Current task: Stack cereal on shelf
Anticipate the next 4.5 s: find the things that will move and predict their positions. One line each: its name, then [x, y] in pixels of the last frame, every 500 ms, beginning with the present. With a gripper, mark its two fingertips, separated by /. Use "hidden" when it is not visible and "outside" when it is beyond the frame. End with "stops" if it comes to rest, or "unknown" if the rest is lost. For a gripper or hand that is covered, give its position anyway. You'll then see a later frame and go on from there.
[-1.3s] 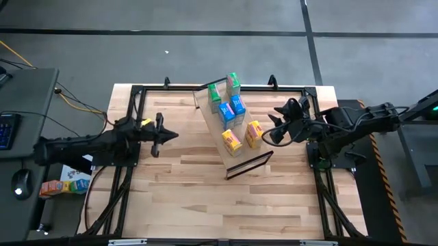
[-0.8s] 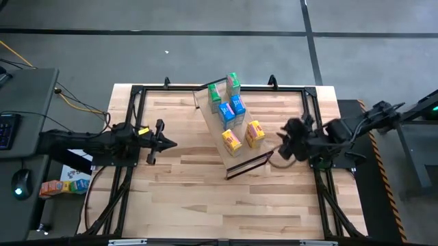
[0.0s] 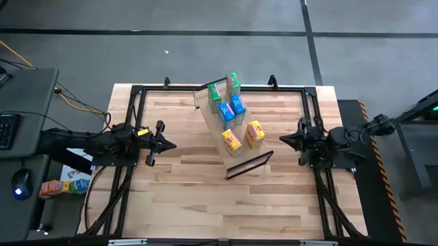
robot's right gripper: [280, 138]/[280, 138] [274, 146]/[274, 146] [272, 138]/[272, 138] [274, 137]/[274, 137] [277, 133]/[277, 133] stops

